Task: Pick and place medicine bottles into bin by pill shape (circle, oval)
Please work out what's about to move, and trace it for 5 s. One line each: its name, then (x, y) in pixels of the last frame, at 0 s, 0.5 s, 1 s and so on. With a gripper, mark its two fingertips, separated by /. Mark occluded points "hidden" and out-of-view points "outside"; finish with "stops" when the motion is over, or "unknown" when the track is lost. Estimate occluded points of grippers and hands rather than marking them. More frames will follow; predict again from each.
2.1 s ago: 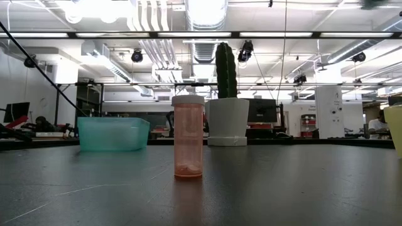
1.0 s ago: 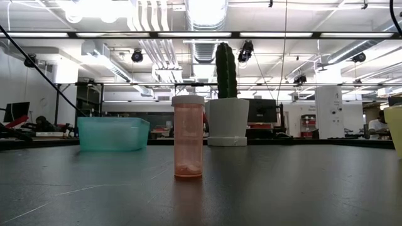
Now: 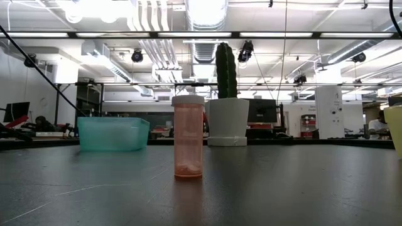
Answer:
left gripper: outside outside outside outside (104, 26)/(153, 26) (1, 83)/(39, 91) (65, 47)/(83, 46) (102, 23)/(107, 18) (100, 14)/(104, 10) (90, 13)/(92, 10) outside
right gripper: outside outside outside outside (331, 19)/(338, 20) (316, 5)/(322, 5) outside outside (187, 8)/(191, 22) (171, 51)/(185, 75) (175, 88)/(188, 98)

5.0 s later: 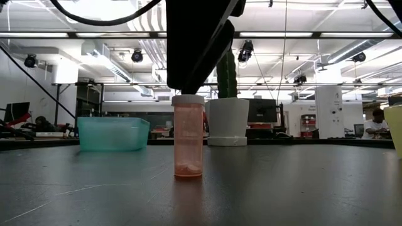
orange pill bottle with white cap: (188, 136) (188, 136) (189, 136) (211, 110) (294, 44) (367, 3) hidden hidden hidden hidden hidden
right gripper: (175, 88)/(188, 98) (180, 110)/(194, 107) (183, 119)/(195, 113) (208, 96)/(214, 92) (242, 61)/(246, 58) outside outside outside outside outside outside

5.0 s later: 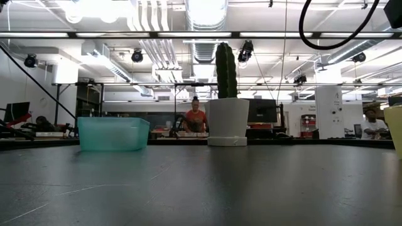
left gripper: outside outside outside outside outside outside (110, 30)/(110, 27) (103, 34)/(103, 32) (100, 38)/(100, 35) stops
right gripper: outside outside outside outside outside outside (260, 43)/(261, 46) (299, 28)/(300, 30) (319, 27)/(320, 30) (313, 44)/(314, 47) (311, 51)/(311, 53)

